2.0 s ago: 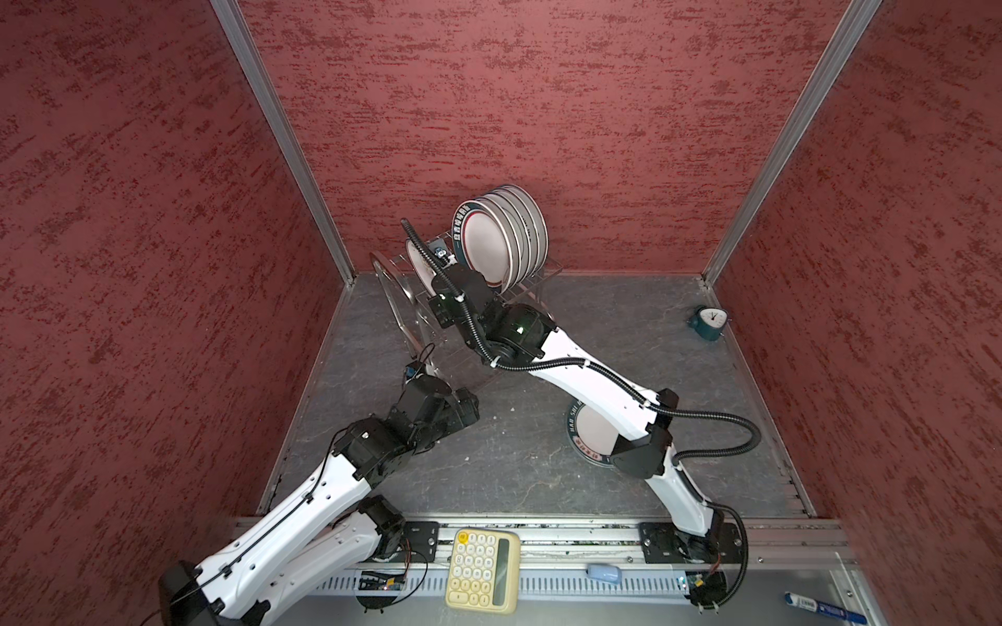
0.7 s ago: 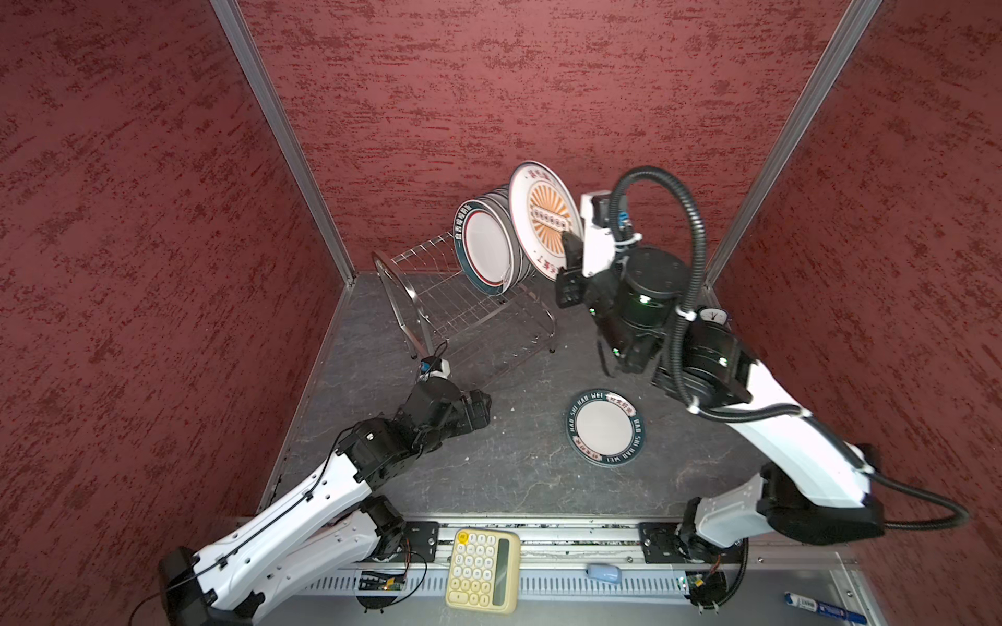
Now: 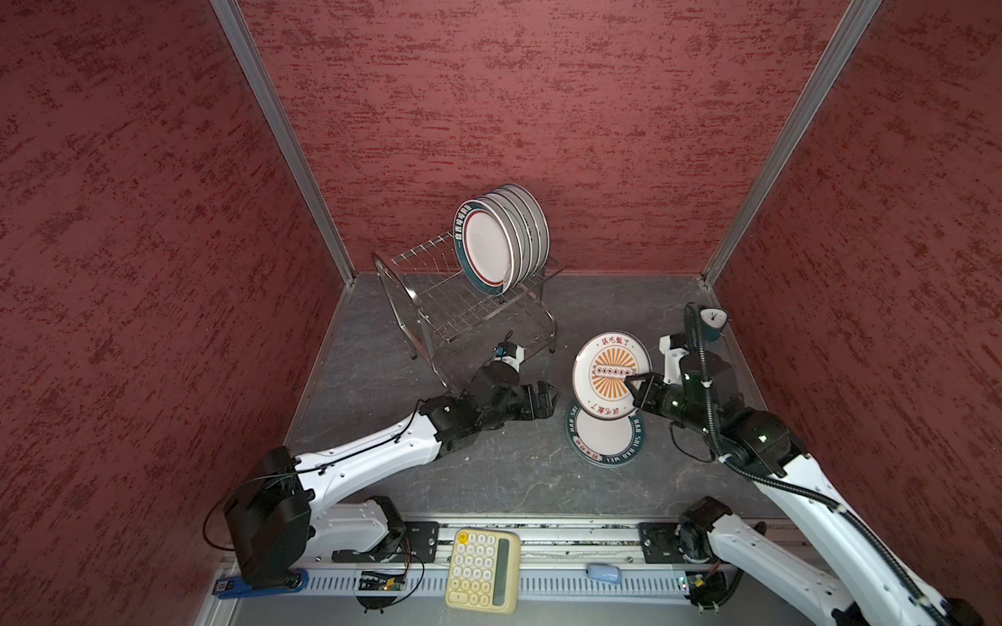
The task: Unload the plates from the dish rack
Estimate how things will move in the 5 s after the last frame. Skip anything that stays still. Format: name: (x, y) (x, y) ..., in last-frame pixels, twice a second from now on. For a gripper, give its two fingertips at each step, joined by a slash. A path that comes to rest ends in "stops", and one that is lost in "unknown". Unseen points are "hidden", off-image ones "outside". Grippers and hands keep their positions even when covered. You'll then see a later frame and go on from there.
orange sunburst plate: (612, 376) (588, 380) (585, 388) (588, 405) (592, 421) (596, 424) (601, 426) stops
robot's left gripper: (524, 393)/(559, 391) (531, 380)/(559, 375) (557, 378)/(560, 377) (560, 392)/(562, 392) (570, 408)/(573, 407) (565, 415)/(584, 411) (568, 416)/(589, 413) (570, 414)/(598, 411) (526, 407)/(563, 400) (486, 419)/(521, 408) (460, 420)/(493, 405)
robot's right gripper: (625, 381)/(627, 382) (597, 385)/(598, 386) (592, 388)/(594, 391) (606, 377)/(630, 397) (646, 378)/(683, 400) (651, 382)/(690, 402) (652, 382)/(692, 401) (653, 384)/(693, 401) (634, 382)/(673, 394) (604, 307)/(639, 311) (504, 260)/(545, 247)

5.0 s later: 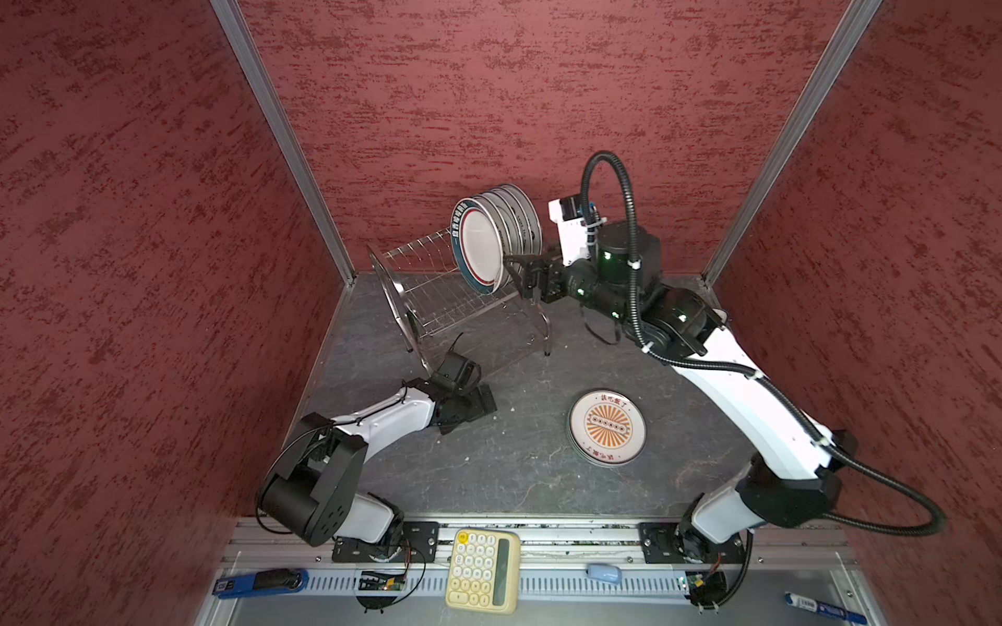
green and red rimmed plate: (478, 247) (475, 247) (473, 246) (471, 246) (470, 246) (467, 247) (470, 246) (469, 246) (465, 245) (458, 243) (456, 235)
robot's left gripper: (460, 420)/(493, 405) (446, 417)/(477, 399) (445, 414)/(475, 396) (442, 416)/(473, 398) stops
robot's right gripper: (504, 260)/(545, 247) (440, 251)/(482, 239) (446, 256)/(485, 249) (449, 259)/(483, 255) (447, 260)/(481, 257) (464, 255)/(498, 252) (469, 250)/(503, 248) (462, 257)/(493, 254) (457, 263)/(484, 261) (471, 254)/(478, 253) (475, 242)/(478, 242)

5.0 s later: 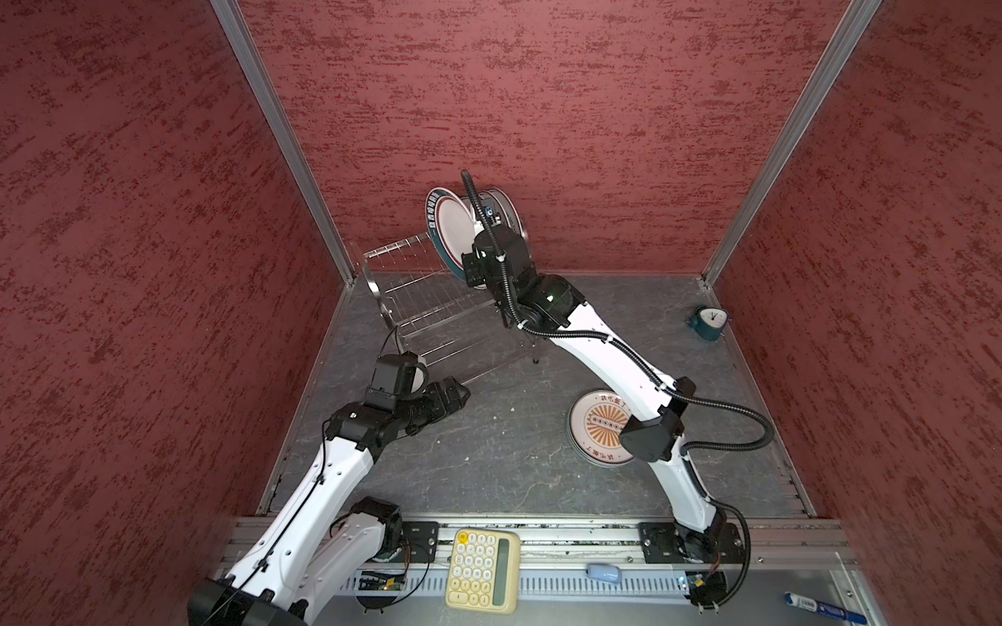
green and red rimmed plate: (456, 235) (426, 235) (562, 260) (570, 387) (541, 403) (524, 418) (511, 441) (509, 449) stops
robot's left gripper: (436, 411)/(468, 393) (435, 408)/(468, 391) (448, 404)/(478, 390) (486, 402)/(513, 394) (501, 397)/(515, 391) (507, 396)/(508, 395) (485, 430)/(487, 429) (481, 440)/(483, 439) (476, 446)/(487, 441) (462, 446)/(485, 434) (455, 445)/(480, 430)
robot's right gripper: (475, 242)/(478, 242) (463, 238)/(465, 237) (591, 273)/(593, 273) (598, 390)/(599, 391) (566, 406)/(567, 406) (555, 407)/(560, 412) (573, 348)/(595, 356) (510, 278)/(537, 275) (505, 244)/(528, 242) (529, 233)/(546, 232) (521, 232)/(538, 231)

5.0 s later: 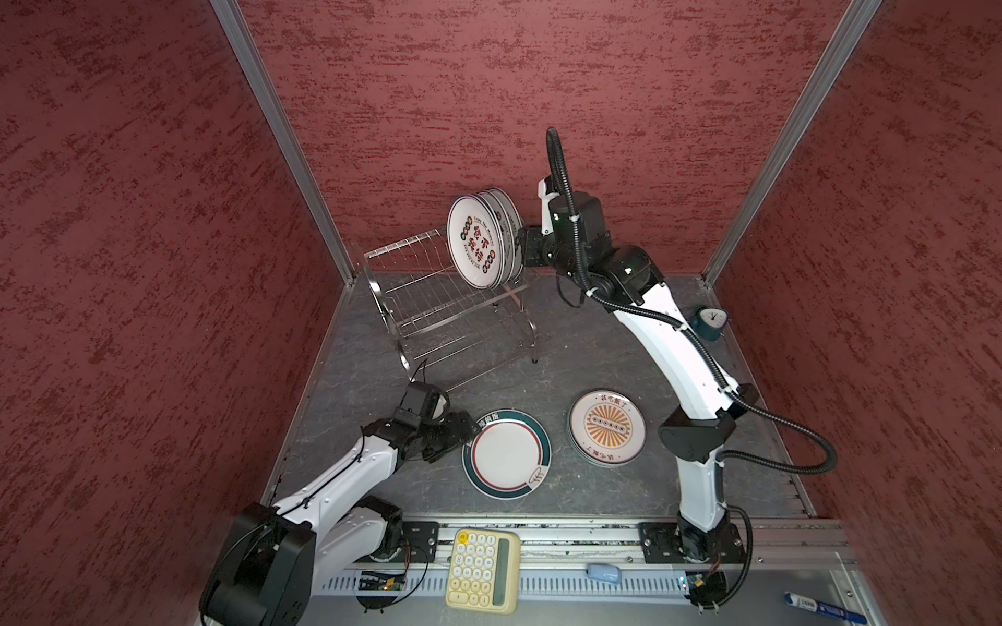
white plate with red characters: (496, 235) (496, 235) (496, 235) (500, 229) (504, 220) (508, 198) (527, 242) (553, 318) (562, 380) (529, 398) (522, 403)
robot's left gripper: (454, 445)/(480, 430) (452, 442)/(478, 427) (452, 442)/(477, 427) (452, 441)/(478, 426) (452, 441)/(478, 426) (452, 440)/(478, 425) (453, 435)/(479, 420) (462, 423)/(487, 410) (479, 415)/(502, 403) (491, 411)/(504, 404) (489, 406)/(491, 405)
robot's right gripper: (521, 232)/(537, 231) (517, 232)/(529, 231) (517, 239)/(522, 238) (517, 239)/(521, 238) (526, 229)/(528, 229) (533, 209)/(535, 209) (580, 180)/(582, 180) (631, 292)/(633, 292) (590, 390)/(591, 391) (554, 403)/(555, 403) (548, 405)/(549, 405)

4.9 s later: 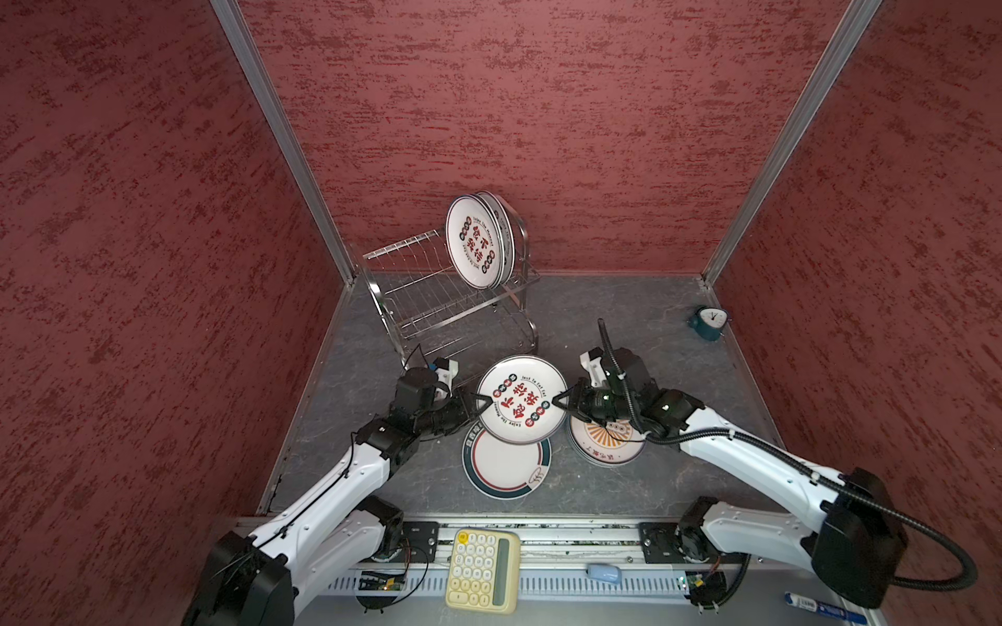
white plate with red characters: (523, 399) (519, 419) (506, 455) stops
white plate with red characters: (487, 238) (487, 238) (487, 238) (487, 238) (487, 238) (487, 238) (487, 238) (488, 238) (493, 236) (500, 233) (534, 217)
robot's left gripper: (491, 404)/(493, 403) (489, 417)/(490, 416) (472, 456)/(474, 455) (467, 458)/(472, 456) (459, 462)/(476, 453) (457, 459)/(482, 447) (458, 452)/(486, 438) (456, 454)/(487, 438) (458, 450)/(491, 435) (459, 455)/(494, 440) (464, 458)/(500, 444)
robot's right gripper: (551, 405)/(552, 405) (546, 404)/(561, 410) (564, 329)/(587, 332) (528, 255)/(554, 255) (515, 244)/(538, 242) (509, 243)/(529, 241) (508, 246)/(523, 245) (506, 250)/(515, 249) (516, 246)/(518, 245) (519, 243)/(521, 243) (549, 217)/(551, 217)

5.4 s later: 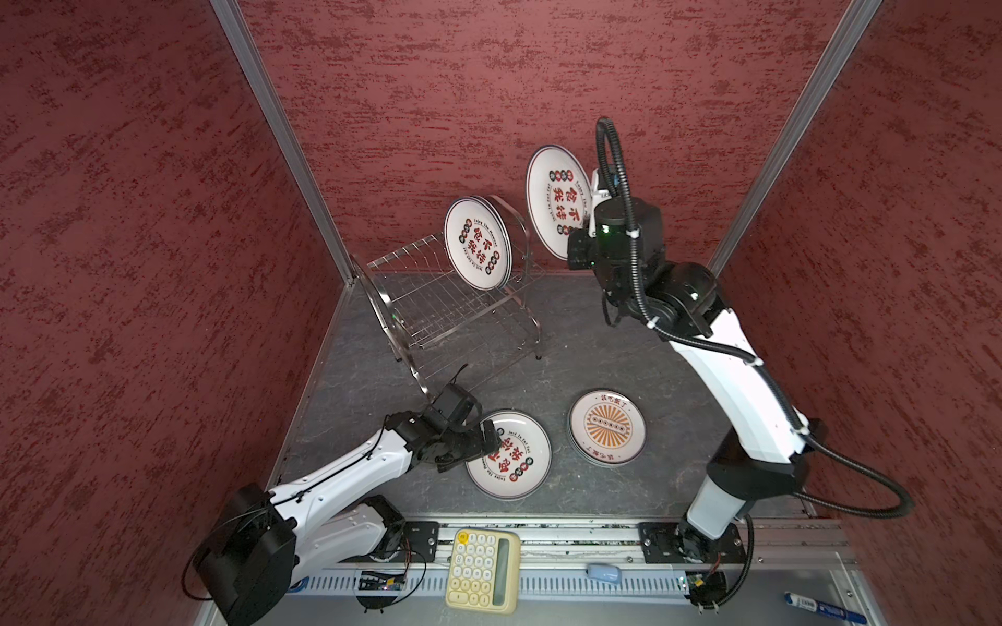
white plate with red characters: (561, 203) (591, 311) (559, 377) (533, 410) (526, 417) (523, 419) (523, 422) (520, 426) (515, 435) (510, 449) (507, 454)
robot's left gripper: (465, 458)/(500, 444) (457, 446)/(493, 432) (456, 442)/(492, 428) (457, 441)/(492, 427) (479, 431)/(500, 422) (484, 427)/(486, 425) (486, 429)/(489, 427) (484, 431)/(486, 431) (477, 440)/(479, 439) (472, 455)/(474, 454) (471, 456)/(473, 455)
robot's right gripper: (588, 220)/(591, 220) (622, 321)/(625, 321) (583, 399)/(585, 400) (557, 421)/(559, 421) (545, 424)/(547, 424) (544, 426)/(546, 427) (540, 432)/(551, 437) (536, 430)/(551, 436) (541, 418)/(560, 424) (572, 340)/(598, 344) (546, 264)/(576, 260)

